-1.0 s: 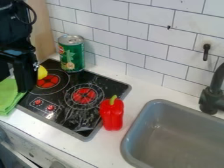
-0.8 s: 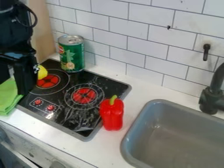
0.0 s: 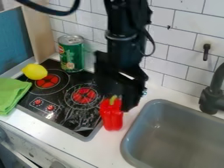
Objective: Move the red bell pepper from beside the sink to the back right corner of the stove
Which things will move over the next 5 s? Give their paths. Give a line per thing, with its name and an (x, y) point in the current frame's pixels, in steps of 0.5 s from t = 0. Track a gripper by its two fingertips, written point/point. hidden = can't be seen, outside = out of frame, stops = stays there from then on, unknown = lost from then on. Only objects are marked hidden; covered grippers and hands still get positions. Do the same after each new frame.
red bell pepper: (112, 114) (112, 114) (112, 114) (112, 114) (112, 114) (114, 112) (109, 97) (104, 82) (102, 77) (100, 75) (100, 75)
black robot gripper: (102, 94)/(126, 110) (101, 90)/(123, 106) (100, 93)/(119, 106) (105, 98)/(123, 109) (107, 100)/(122, 110) (113, 100)/(117, 103) (107, 85)/(112, 88) (102, 70)/(106, 72) (100, 66)/(104, 68) (97, 64)/(102, 66) (97, 64)/(103, 66)

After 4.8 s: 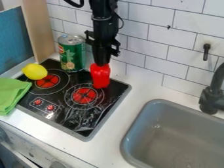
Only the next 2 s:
black robot gripper: (98, 64)/(102, 66) (96, 64)/(105, 67) (93, 59)/(110, 66) (51, 71)/(69, 78) (26, 78)/(45, 86)

